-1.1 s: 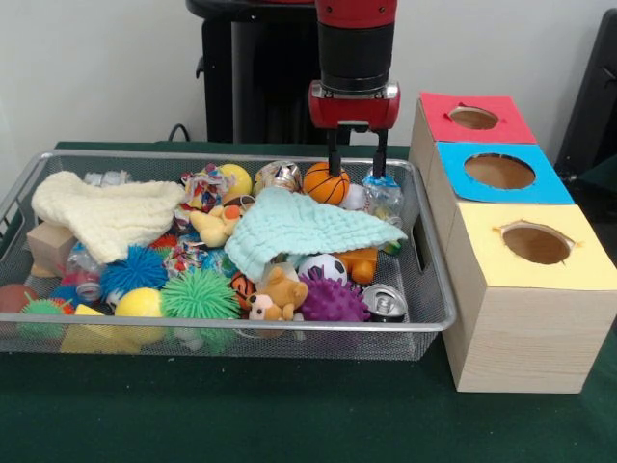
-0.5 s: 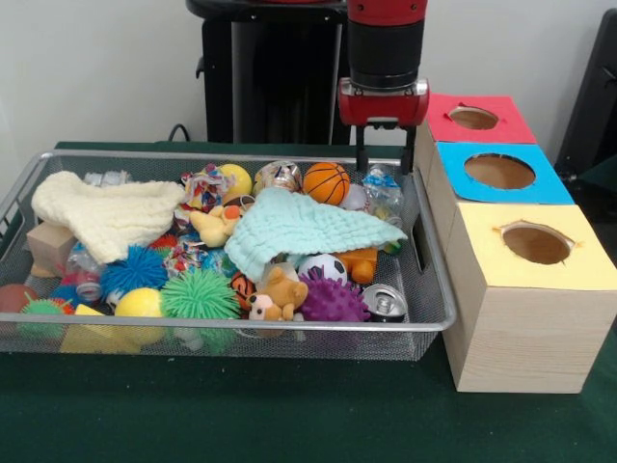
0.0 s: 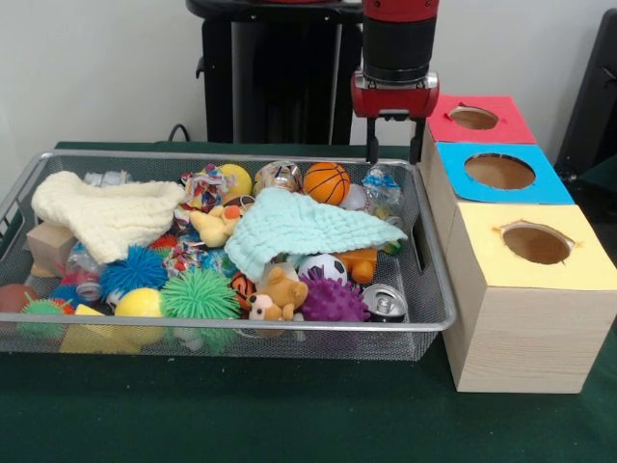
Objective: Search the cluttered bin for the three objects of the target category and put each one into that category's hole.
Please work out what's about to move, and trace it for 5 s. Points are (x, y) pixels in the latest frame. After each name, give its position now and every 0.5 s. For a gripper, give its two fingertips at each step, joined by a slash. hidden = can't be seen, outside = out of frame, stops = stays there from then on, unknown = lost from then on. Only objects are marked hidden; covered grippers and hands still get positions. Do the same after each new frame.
gripper: (407, 161)/(376, 162) (382, 162)/(352, 162) (368, 168)/(339, 167) (370, 176)/(341, 175) (390, 175)/(360, 175) (401, 166)/(369, 167) (403, 170)/(371, 171) (396, 176)/(365, 177) (380, 163)/(350, 163) (365, 168)/(336, 167) (368, 176)/(339, 177)

